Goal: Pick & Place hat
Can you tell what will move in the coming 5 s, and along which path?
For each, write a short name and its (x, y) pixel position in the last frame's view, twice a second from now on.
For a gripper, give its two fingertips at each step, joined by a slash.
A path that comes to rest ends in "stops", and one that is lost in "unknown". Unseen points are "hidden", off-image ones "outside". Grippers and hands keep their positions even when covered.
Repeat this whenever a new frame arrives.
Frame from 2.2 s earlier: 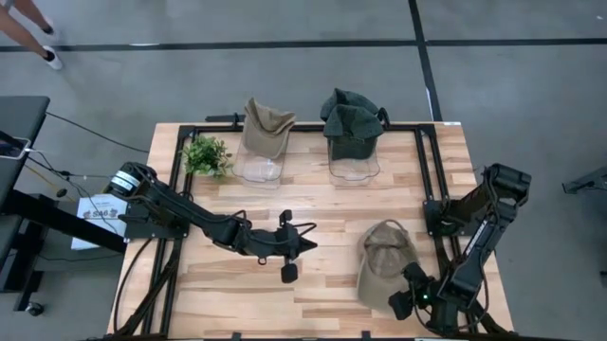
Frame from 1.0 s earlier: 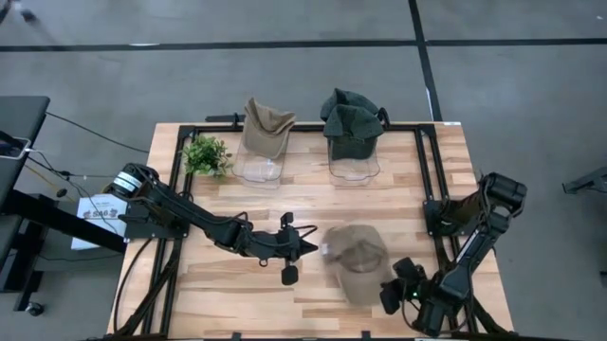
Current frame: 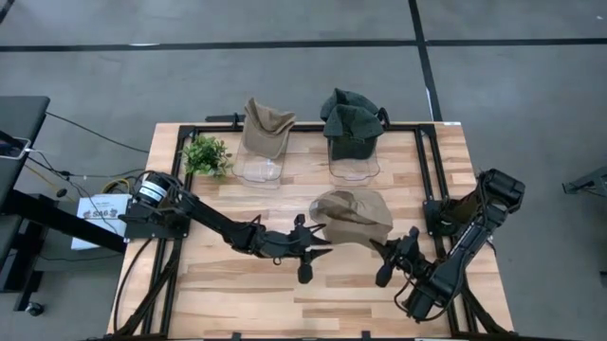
tan baseball cap: (352, 217) (351, 217) (349, 218) (344, 216) (340, 215) (338, 216) (336, 217) (333, 218) stops
robot's left gripper: (331, 244)/(332, 249) (323, 237)/(325, 247) (324, 237)/(326, 247) (325, 242)/(327, 252) (326, 242)/(327, 252) (320, 246)/(321, 256) (325, 239)/(327, 249) (323, 229)/(323, 230) (305, 216)/(305, 216) (304, 216)/(305, 216) (305, 222)/(305, 223)
robot's right gripper: (371, 239)/(371, 239) (372, 241)/(372, 241) (368, 235)/(368, 235) (367, 231)/(367, 231) (363, 236)/(363, 236) (366, 238)/(366, 238) (355, 242)/(355, 242) (356, 241)/(358, 238) (373, 214)/(373, 214) (349, 234)/(349, 234) (328, 216)/(328, 216)

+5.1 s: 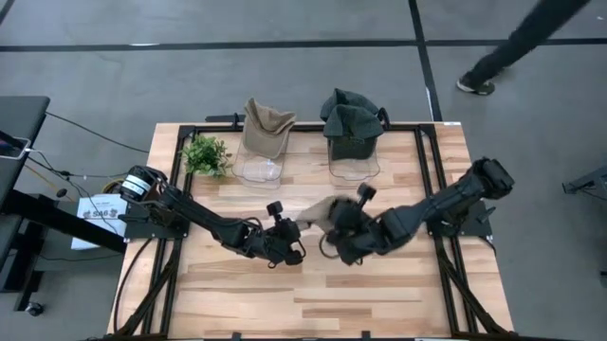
tan baseball cap: (330, 217) (334, 211) (335, 215) (334, 207) (332, 212) (331, 212) (331, 214) (332, 217) (332, 222) (333, 228) (334, 230)
robot's left gripper: (305, 223)/(306, 223) (307, 224)/(307, 225) (307, 223)/(308, 224) (309, 226)/(309, 226) (309, 225)/(309, 226) (309, 223)/(309, 223) (309, 224)/(309, 225) (309, 226)/(309, 227) (309, 226)/(309, 227) (312, 232)/(312, 233) (311, 244)/(312, 244)
robot's right gripper: (332, 202)/(332, 202) (343, 187)/(343, 187) (332, 232)/(332, 232) (327, 184)/(327, 184) (326, 206)/(326, 206) (339, 218)/(339, 218) (350, 164)/(350, 164) (357, 142)/(357, 142) (340, 172)/(340, 172) (349, 174)/(349, 174) (353, 162)/(353, 162)

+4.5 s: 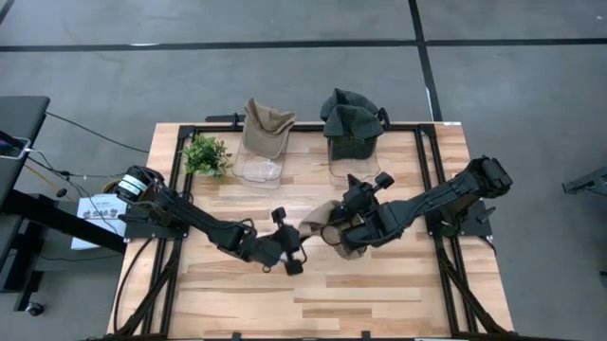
tan baseball cap: (333, 228) (334, 230) (334, 232) (334, 234) (334, 236) (335, 237) (335, 242) (332, 260) (330, 278) (330, 276) (331, 269)
robot's left gripper: (312, 232)/(312, 233) (311, 244)/(312, 244) (311, 238)/(311, 239) (312, 241)/(312, 242) (314, 246)/(314, 247) (313, 246)/(313, 247) (313, 245)/(313, 246) (312, 250)/(312, 251) (303, 268)/(303, 269) (302, 270)/(302, 271) (304, 256)/(304, 257)
robot's right gripper: (349, 174)/(349, 174) (353, 162)/(353, 162) (350, 166)/(350, 166) (341, 181)/(341, 181) (333, 172)/(333, 172) (344, 167)/(344, 167) (360, 188)/(360, 188) (370, 239)/(370, 239) (368, 247)/(368, 247) (346, 260)/(348, 256) (344, 260)/(351, 246)

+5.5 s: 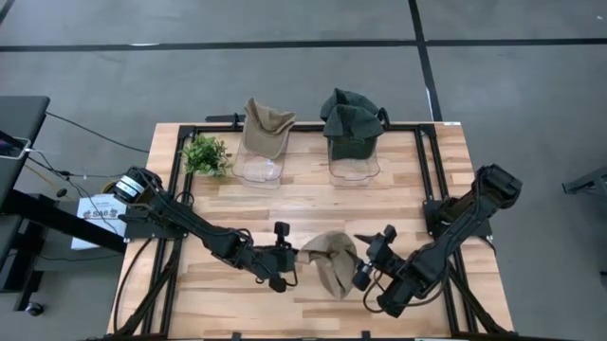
tan baseball cap: (332, 261) (331, 261) (330, 261) (328, 258) (325, 255) (325, 254) (325, 254) (327, 249) (331, 232) stops
robot's left gripper: (305, 254)/(305, 255) (307, 252)/(307, 254) (307, 256)/(307, 257) (308, 254)/(308, 258) (307, 246)/(307, 256) (304, 248)/(305, 257) (303, 248)/(304, 257) (304, 244)/(304, 245) (309, 231)/(309, 231) (309, 229)/(309, 230) (309, 242)/(309, 243)
robot's right gripper: (346, 249)/(354, 236) (342, 241)/(347, 234) (343, 241)/(343, 241) (342, 243)/(342, 243) (342, 243)/(342, 243) (343, 242)/(343, 242) (347, 238)/(347, 238) (346, 237)/(346, 237) (340, 227)/(340, 227) (333, 228)/(335, 225) (341, 201)/(341, 201)

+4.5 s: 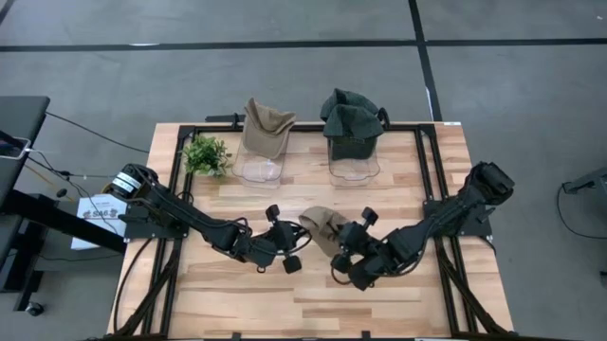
tan baseball cap: (329, 232) (332, 230) (331, 236) (329, 240) (327, 237) (329, 236) (331, 236) (331, 238) (332, 240) (330, 242) (327, 244)
robot's left gripper: (309, 229)/(309, 230) (309, 242)/(309, 243) (308, 240)/(309, 241) (307, 237)/(307, 238) (307, 237)/(307, 237) (306, 235)/(306, 236) (305, 234)/(305, 234) (305, 235)/(305, 235) (305, 238)/(305, 239) (306, 242)/(306, 242) (300, 245)/(300, 245)
robot's right gripper: (333, 228)/(335, 225) (341, 201)/(341, 201) (333, 227)/(335, 225) (340, 241)/(340, 240) (338, 234)/(338, 233) (346, 244)/(352, 230) (361, 231)/(368, 221) (344, 199)/(344, 199) (343, 182)/(343, 182) (351, 163)/(351, 163) (352, 208)/(352, 208)

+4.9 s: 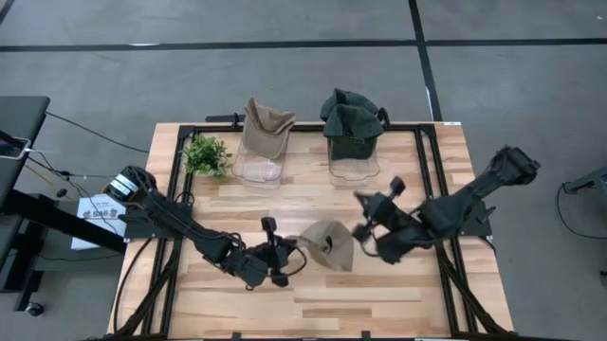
tan baseball cap: (326, 244) (328, 243) (330, 241) (331, 238) (328, 235) (329, 241) (328, 241) (328, 238) (327, 227) (305, 185) (285, 146)
robot's left gripper: (302, 240)/(302, 241) (300, 253)/(301, 254) (302, 256)/(302, 257) (302, 246)/(302, 247) (300, 235)/(300, 236) (299, 241)/(299, 242) (299, 242)/(299, 243) (299, 242)/(300, 243) (299, 239)/(302, 250) (275, 219)/(278, 231) (256, 205)/(260, 217)
robot's right gripper: (354, 189)/(354, 189) (337, 259)/(337, 259) (330, 218)/(330, 218) (341, 212)/(341, 212) (346, 237)/(346, 237) (342, 225)/(348, 214) (337, 224)/(343, 210) (336, 220)/(336, 220) (340, 208)/(340, 208) (320, 165)/(320, 165) (284, 121)/(284, 121)

